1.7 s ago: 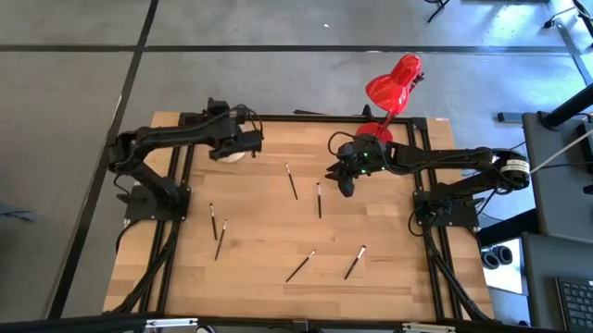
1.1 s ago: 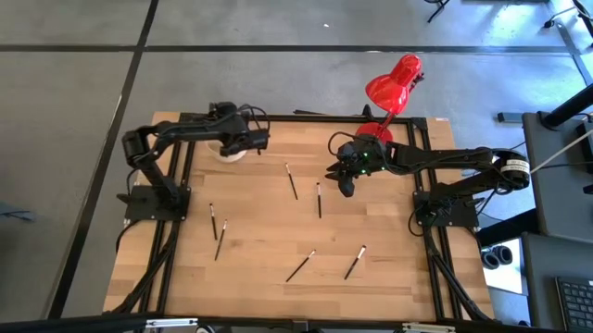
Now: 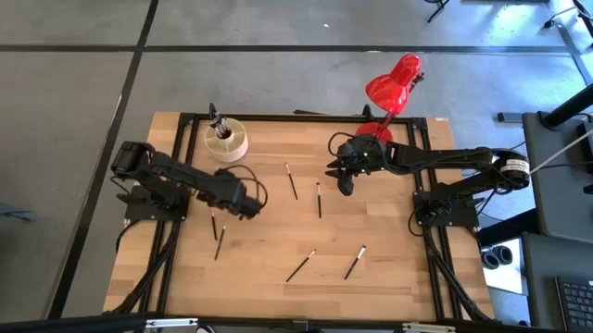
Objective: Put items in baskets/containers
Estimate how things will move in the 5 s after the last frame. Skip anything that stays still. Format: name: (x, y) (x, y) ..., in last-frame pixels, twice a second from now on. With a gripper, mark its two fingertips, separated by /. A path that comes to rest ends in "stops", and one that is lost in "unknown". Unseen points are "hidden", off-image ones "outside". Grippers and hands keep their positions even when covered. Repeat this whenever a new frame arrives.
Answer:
thin black makeup brush: (213, 222) (213, 222) (213, 222) (211, 223) (207, 224) (204, 223) hidden hidden hidden hidden (221, 129)
robot's left gripper: (206, 194)/(212, 196) (200, 198)/(206, 200) (203, 198)/(215, 200) (204, 205)/(211, 206) (205, 211)/(209, 212) (207, 209)/(207, 209) (226, 146)/(227, 147) (200, 112)/(201, 112) (198, 110)/(199, 110) (226, 142)/(227, 142) (228, 205)/(235, 208)

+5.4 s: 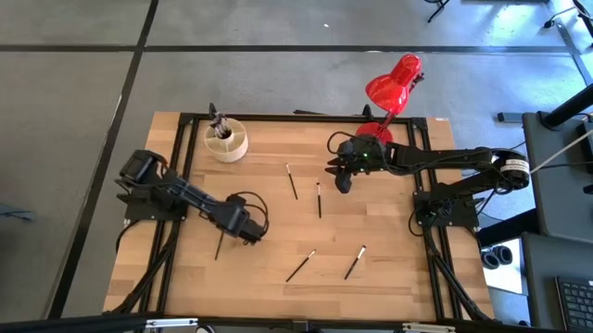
thin black makeup brush: (221, 240) (207, 243) (189, 253) hidden hidden hidden hidden hidden hidden hidden (177, 266)
robot's left gripper: (224, 221)/(231, 224) (210, 225)/(210, 225) (211, 220)/(212, 220) (187, 260)/(194, 262) (174, 261)/(178, 262) (174, 260)/(175, 262) (192, 252)/(192, 253) (179, 247)/(179, 247) (175, 249)/(175, 249) (200, 244)/(200, 244) (187, 253)/(188, 253)

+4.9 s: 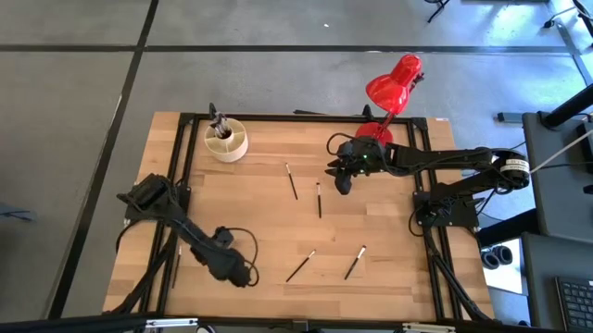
robot's left gripper: (196, 248)/(196, 248) (167, 265)/(168, 265) (173, 262)/(173, 262) (178, 260)/(178, 260) (171, 261)/(171, 261) (176, 257)/(176, 257) (172, 261)/(172, 261) (182, 257)/(182, 257) (194, 247)/(196, 247) (187, 245)/(196, 247) (193, 249)/(202, 251)

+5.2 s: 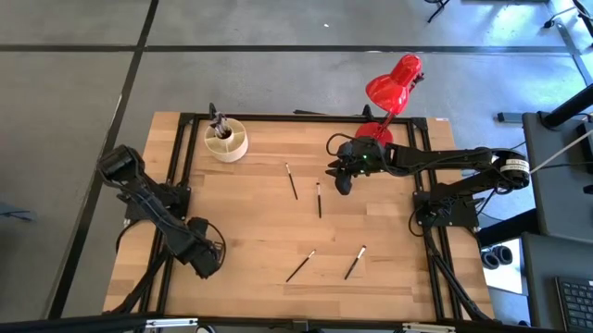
thin black makeup brush: hidden (197, 259) (196, 260) (196, 259) hidden hidden hidden hidden hidden (221, 129) (221, 129)
robot's left gripper: (193, 247)/(202, 249) (193, 247)/(201, 250) (201, 245)/(203, 246) (210, 237)/(211, 237) (230, 189)/(231, 189) (213, 127)/(214, 127) (219, 100)/(220, 100) (226, 109)/(227, 109) (232, 116)/(239, 116) (275, 154)/(281, 156) (282, 160)/(288, 162)
robot's right gripper: (326, 172)/(328, 166) (326, 172)/(328, 166) (326, 172)/(329, 166) (326, 172)/(328, 166) (326, 172)/(328, 166) (326, 171)/(329, 165) (327, 169)/(329, 163) (327, 169)/(330, 163) (328, 170)/(330, 163) (340, 171)/(343, 165) (344, 170)/(348, 164)

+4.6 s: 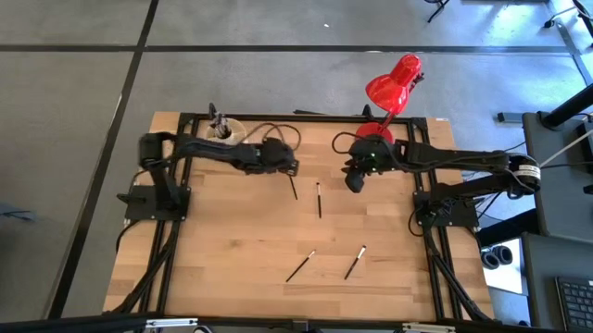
thin black makeup brush: (291, 181) (292, 182) (292, 182) hidden hidden hidden hidden hidden (221, 130) stops
robot's left gripper: (279, 160)/(285, 161) (282, 162)/(288, 164) (285, 168)/(288, 169) (286, 173)/(286, 173) (252, 117)/(252, 117) (221, 93)/(222, 93) (212, 99)/(213, 99) (215, 108)/(218, 108) (263, 140)/(266, 141) (313, 224)/(315, 227) (316, 245)/(318, 250)
robot's right gripper: (341, 170)/(345, 164) (345, 170)/(348, 164) (345, 170)/(348, 164) (345, 170)/(348, 164) (344, 169)/(347, 163) (343, 169)/(347, 163) (343, 168)/(346, 162) (343, 168)/(346, 162) (343, 168)/(346, 162) (354, 163)/(358, 157) (365, 156)/(370, 151)

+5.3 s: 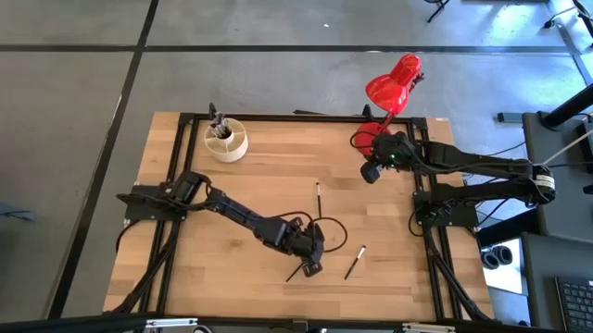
thin black makeup brush: (301, 265) (301, 265) (295, 258) hidden hidden hidden hidden hidden hidden (223, 129) (223, 129)
robot's left gripper: (315, 246)/(317, 251) (315, 249)/(317, 254) (310, 250)/(311, 251) (299, 193)/(299, 193) (243, 93)/(243, 93) (224, 92)/(224, 92) (211, 103)/(212, 103) (214, 106)/(217, 105) (245, 113)/(251, 114) (311, 154)/(316, 157) (323, 181)/(329, 184)
robot's right gripper: (365, 156)/(370, 151) (365, 156)/(370, 151) (365, 156)/(370, 151) (363, 154)/(368, 149) (352, 158)/(357, 152) (352, 158)/(356, 153) (351, 158)/(355, 152) (351, 158)/(355, 152) (350, 158)/(354, 152) (355, 167)/(359, 161) (362, 163)/(367, 158)

